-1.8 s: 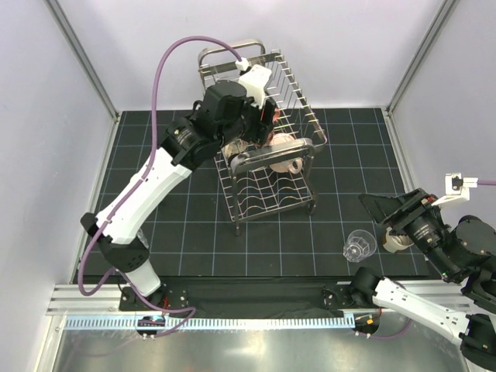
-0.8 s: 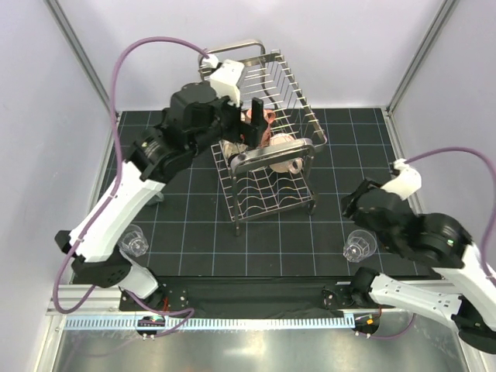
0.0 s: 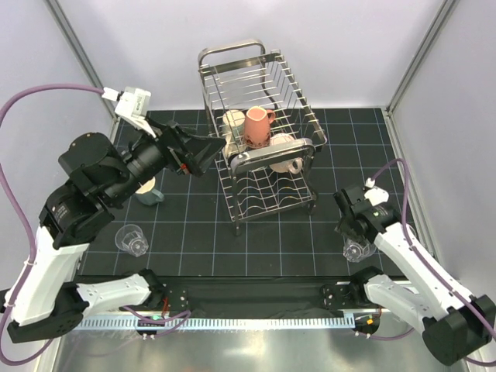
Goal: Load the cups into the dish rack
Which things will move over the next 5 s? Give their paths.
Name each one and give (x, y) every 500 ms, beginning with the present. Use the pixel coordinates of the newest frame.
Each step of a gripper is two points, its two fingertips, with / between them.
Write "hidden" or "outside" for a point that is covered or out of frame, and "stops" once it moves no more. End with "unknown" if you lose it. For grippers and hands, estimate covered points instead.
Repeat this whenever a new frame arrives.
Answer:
clear faceted glass: (360, 246) (360, 246) (367, 211) (387, 167) (366, 145) (368, 151) (365, 155) (366, 155) (364, 154) (321, 124) (248, 63)
robot's left gripper: (197, 131)/(223, 139) (189, 132)/(213, 142) (186, 134)/(207, 144) (204, 136)/(219, 145) (265, 125)/(269, 143) (324, 144)/(330, 177) (348, 127)/(357, 163) (363, 126)/(372, 158) (367, 128)/(376, 152) (305, 92)/(320, 114) (235, 38)/(254, 48)
robot's right gripper: (344, 231)/(355, 237) (348, 237)/(352, 240) (359, 215)/(359, 215) (394, 169)/(394, 169) (379, 154)/(379, 154) (388, 164)/(388, 164) (384, 166)/(384, 166) (385, 167)/(385, 167) (393, 176)/(375, 163) (411, 190)/(403, 181) (400, 199)/(403, 195)

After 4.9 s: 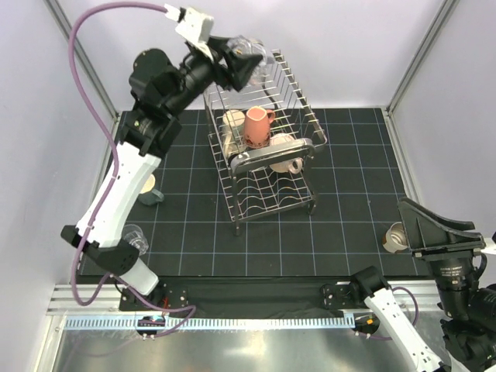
clear faceted glass: (250, 60) (244, 77) (240, 90) stops
cream cup with brown band: (398, 238) (398, 238) (398, 238) (398, 238) (398, 238) (398, 238) (398, 238) (399, 234) (401, 208) (399, 175) (371, 122)
robot's left gripper: (239, 42)/(259, 54) (232, 68)/(250, 69) (232, 80)/(250, 79) (234, 81)/(255, 81) (229, 80)/(256, 79) (191, 73)/(221, 65) (173, 108)/(202, 102) (170, 127)/(197, 122) (169, 134)/(196, 130) (194, 140)/(214, 140) (210, 126)/(219, 133)
robot's right gripper: (400, 197)/(402, 194) (404, 203)/(406, 200) (378, 192)/(384, 195) (371, 194)/(379, 199) (365, 195)/(374, 200) (365, 196)/(380, 208) (391, 212)/(401, 226) (396, 222)/(402, 234) (394, 229)/(394, 229) (403, 172)/(403, 172) (380, 116)/(380, 116)

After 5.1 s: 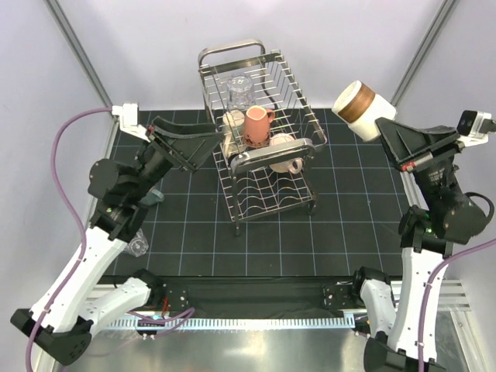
clear faceted glass: (241, 92) (241, 92) (241, 92) (241, 92) (241, 92) (241, 92) (241, 92) (241, 92) (244, 93) (251, 94) (251, 94)
cream cup with brown band: (364, 111) (377, 125) (370, 128) (367, 130) (360, 121) (289, 80) (237, 43) (218, 40) (229, 51) (235, 65) (230, 70)
robot's left gripper: (215, 125)/(221, 133) (284, 129)/(291, 163) (338, 113)/(348, 150) (360, 110)/(366, 134) (357, 105)/(368, 128) (277, 62)/(298, 83) (224, 30)/(248, 43) (209, 33)/(229, 39) (220, 41)/(239, 47) (228, 57)/(246, 63) (220, 56)/(242, 62)
robot's right gripper: (380, 116)/(380, 116) (400, 132)/(400, 132) (392, 132)/(391, 132) (387, 136)/(387, 136) (385, 136)/(366, 134) (361, 143)/(356, 148) (349, 152)/(351, 158) (345, 150)/(349, 157) (341, 153)/(345, 160) (338, 156)/(342, 163) (337, 157)/(341, 164)

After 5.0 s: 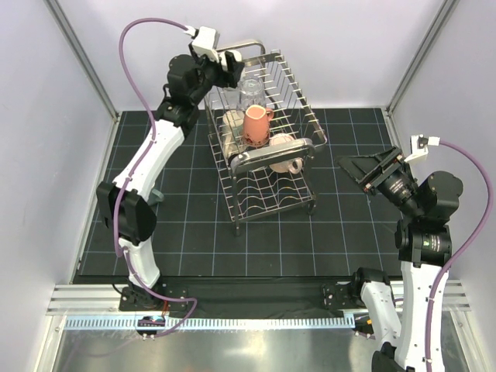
grey-blue mug: (146, 189) (146, 189) (146, 189) (146, 189) (146, 189) (146, 189) (146, 189) (146, 189) (148, 190) (148, 178) (145, 140)
robot's left gripper: (221, 56)/(242, 62) (215, 44)/(242, 51) (175, 31)/(207, 33) (128, 106)/(159, 98) (144, 171)/(171, 160) (137, 189)/(159, 174) (125, 198)/(143, 180) (131, 199)/(144, 185) (137, 199)/(142, 194) (143, 195)/(143, 195) (131, 142)/(131, 142)
robot's right gripper: (337, 157)/(341, 164) (337, 158)/(341, 165) (336, 156)/(344, 163) (345, 176)/(361, 184) (335, 196)/(354, 202) (320, 196)/(336, 200) (321, 195)/(337, 199) (320, 195)/(336, 200) (321, 194)/(338, 199) (325, 178)/(341, 183) (331, 159)/(345, 161)

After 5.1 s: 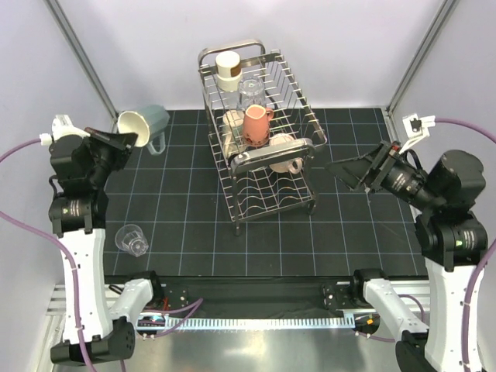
grey-blue mug: (144, 128) (236, 124) (275, 147) (276, 150) (325, 142) (411, 124) (388, 130) (361, 145) (327, 128) (304, 110) (289, 112)
robot's left gripper: (135, 135)/(135, 135) (219, 124)/(219, 124) (256, 144)/(256, 144) (260, 148)/(260, 148) (229, 160)/(225, 159) (187, 180)/(192, 180) (170, 208)/(177, 208) (169, 210)/(177, 209) (178, 208)/(192, 206) (178, 204)/(193, 202) (170, 204)/(187, 201)
robot's right gripper: (327, 163)/(339, 161) (306, 191)/(304, 181) (276, 189)/(274, 179) (266, 173)/(266, 172) (276, 175)/(276, 174) (373, 142)/(376, 142) (380, 148)/(383, 149) (356, 164)/(359, 165) (327, 147)/(329, 147) (307, 120)/(309, 120) (282, 129)/(284, 128)

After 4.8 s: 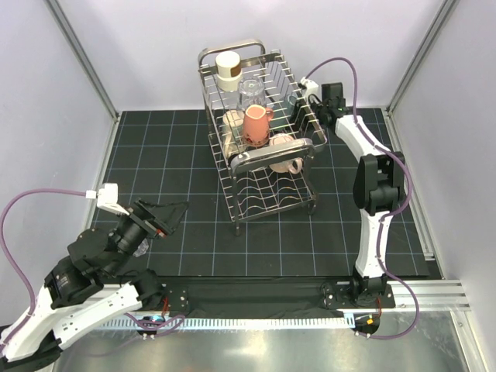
grey-blue mug: (291, 109) (283, 118) (276, 122) (273, 123) stops
robot's left gripper: (172, 204)/(187, 201) (168, 203)/(184, 200) (167, 205)/(184, 202) (166, 205)/(183, 202) (166, 208)/(183, 203) (165, 212)/(184, 204) (164, 215)/(186, 205) (163, 212)/(191, 202) (161, 208)/(187, 191) (134, 212)/(155, 189) (118, 243)/(135, 220)
robot's right gripper: (287, 127)/(289, 127) (281, 136)/(282, 135) (278, 142)/(279, 141) (275, 141)/(280, 138) (276, 138)/(284, 135) (282, 136)/(290, 133) (307, 136)/(316, 136) (324, 164)/(340, 170) (322, 186)/(341, 192) (325, 198)/(345, 203) (323, 199)/(342, 203)

